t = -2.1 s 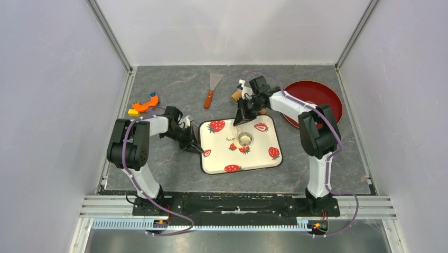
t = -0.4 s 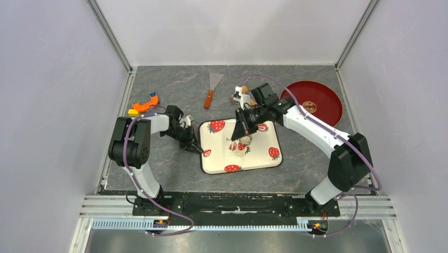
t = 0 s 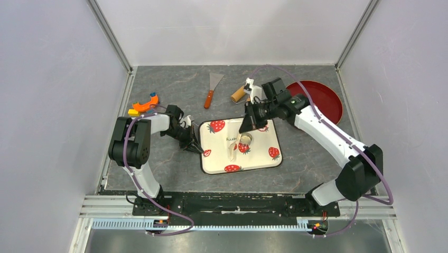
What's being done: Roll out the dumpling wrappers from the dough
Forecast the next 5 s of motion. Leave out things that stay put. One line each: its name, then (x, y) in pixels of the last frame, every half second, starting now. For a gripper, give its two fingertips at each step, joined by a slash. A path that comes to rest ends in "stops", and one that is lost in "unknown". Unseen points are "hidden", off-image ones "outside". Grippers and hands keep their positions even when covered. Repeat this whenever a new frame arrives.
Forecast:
dough scrap strip: (234, 147) (245, 111) (256, 112) (258, 127) (261, 124) (262, 127) (263, 127) (264, 129) stops
robot's right gripper: (240, 131)/(240, 131) (248, 98)/(249, 98) (253, 93)/(254, 93) (259, 108)/(259, 108) (263, 113)/(263, 113) (266, 133)/(272, 133) (270, 121)/(285, 119) (265, 121)/(276, 119) (251, 136)/(260, 134) (250, 141)/(255, 140) (252, 140)/(252, 140)

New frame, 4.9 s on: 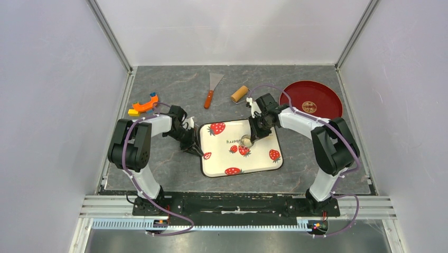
round red plate: (311, 106) (311, 106) (311, 106) (311, 106) (311, 106) (311, 106) (311, 106) (311, 107) (310, 108) (308, 110) (305, 114)
metal scraper with orange handle: (213, 89) (213, 89) (213, 89) (213, 89) (213, 89) (213, 89) (213, 89) (213, 89) (213, 89) (211, 92) (202, 109)
metal ring cutter: (246, 141) (245, 130) (241, 120) (231, 111) stops
robot's left gripper: (202, 155)/(202, 155) (202, 155)/(202, 155) (202, 155)/(202, 155) (204, 157)/(204, 157) (205, 158)/(205, 158) (203, 152)/(208, 151) (207, 123)/(214, 122) (207, 102)/(214, 101) (204, 102)/(212, 100) (208, 104)/(208, 104) (198, 122)/(199, 122)
robot's right gripper: (251, 140)/(252, 140) (250, 129)/(250, 129) (246, 118)/(247, 118) (238, 111)/(238, 111) (230, 106)/(230, 106) (228, 110)/(241, 108) (260, 95)/(277, 96) (274, 115)/(291, 116) (273, 123)/(290, 124) (270, 119)/(287, 120) (272, 133)/(289, 133)

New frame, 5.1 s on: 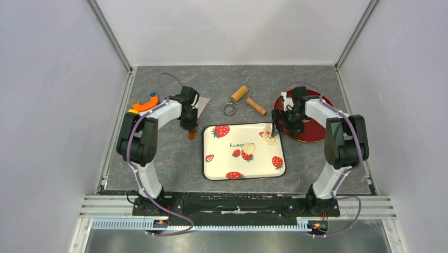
round red plate: (303, 116) (303, 125) stops
metal scraper with orange handle: (198, 116) (188, 131) (186, 124) (186, 113) (186, 104) (208, 124) (227, 140) (232, 138) (231, 138) (228, 139) (219, 142)
robot's left gripper: (194, 131)/(194, 131) (178, 149)/(187, 149) (181, 146)/(188, 146) (184, 145)/(185, 145) (183, 121)/(184, 121) (196, 136)/(197, 136) (210, 154)/(211, 155) (213, 147)/(214, 149) (213, 144)/(213, 145) (211, 144)/(211, 145) (199, 149)/(200, 150)
robot's right gripper: (272, 136)/(289, 136) (267, 146)/(283, 145) (266, 143)/(283, 142) (265, 140)/(282, 139) (266, 128)/(283, 126) (264, 120)/(280, 119) (255, 121)/(266, 120) (246, 135)/(259, 133) (249, 136)/(263, 134) (255, 135)/(271, 133) (264, 147)/(281, 146)

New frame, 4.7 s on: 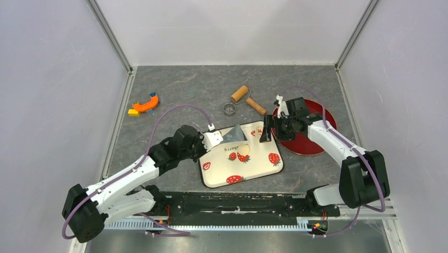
metal scraper with orange handle: (225, 140) (216, 143) (218, 145) (218, 146) (219, 146) (220, 146) (221, 146) (222, 145) (224, 144) (224, 145) (226, 147)
robot's left gripper: (206, 147)/(207, 148) (197, 152)/(198, 153) (198, 154)/(199, 155) (198, 154)/(199, 155) (198, 155)/(198, 156) (199, 155)/(199, 156) (200, 155)/(200, 156) (201, 155)/(201, 156) (203, 153)/(204, 154) stops
robot's right gripper: (260, 140)/(276, 140) (269, 151)/(286, 150) (272, 155)/(290, 155) (272, 157)/(290, 157) stops

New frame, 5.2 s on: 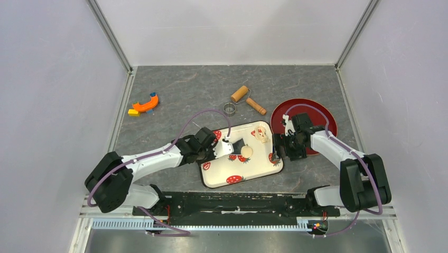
metal scraper with orange handle: (227, 149) (230, 148) (229, 144) (226, 141) (220, 142) (218, 142) (218, 142) (220, 144) (223, 144) (226, 144) (227, 141)
round dough wrapper: (246, 152) (250, 150) (252, 143) (251, 139) (246, 142) (246, 142) (246, 142) (246, 142) (247, 141) (248, 140) (249, 136)
robot's left gripper: (207, 156)/(207, 157) (211, 156)/(211, 157) (213, 152)/(214, 153) (215, 149)/(215, 150) (214, 142)/(214, 142) (206, 139)/(210, 145) (209, 143)/(212, 149) (208, 148)/(209, 151) (211, 147)/(212, 151) (215, 147)/(216, 150) (215, 146)/(216, 149)
robot's right gripper: (271, 160)/(289, 159) (271, 160)/(288, 159) (269, 143)/(286, 141) (271, 142)/(288, 142) (265, 147)/(281, 146) stops

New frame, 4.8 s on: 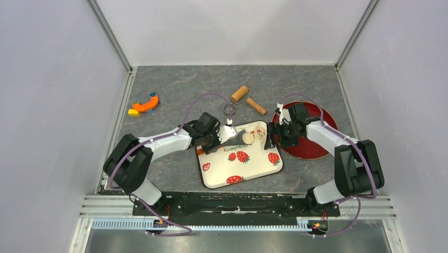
metal scraper with orange handle: (226, 143) (228, 136) (241, 128) (273, 129) (279, 131) (281, 131) (281, 131) (279, 130) (273, 128) (264, 125) (232, 125)
round dough wrapper: (248, 138) (251, 129) (266, 121) (298, 126) (302, 130) stops
robot's left gripper: (215, 147)/(216, 150) (216, 140)/(218, 144) (232, 131)/(233, 134) (261, 130)/(262, 134) (266, 132)/(267, 136) (270, 133)/(271, 137) (271, 133)/(272, 137) (270, 132)/(271, 135) (262, 129)/(263, 132) (253, 125)/(255, 129) (222, 128)/(225, 130)
robot's right gripper: (264, 148)/(280, 147) (263, 134)/(279, 133) (268, 120)/(279, 120) (284, 125)/(286, 125) (290, 134)/(290, 134) (292, 132)/(292, 132) (297, 131)/(297, 131) (302, 127)/(302, 127) (299, 126)/(299, 126) (288, 118)/(296, 119) (282, 115)/(299, 116)

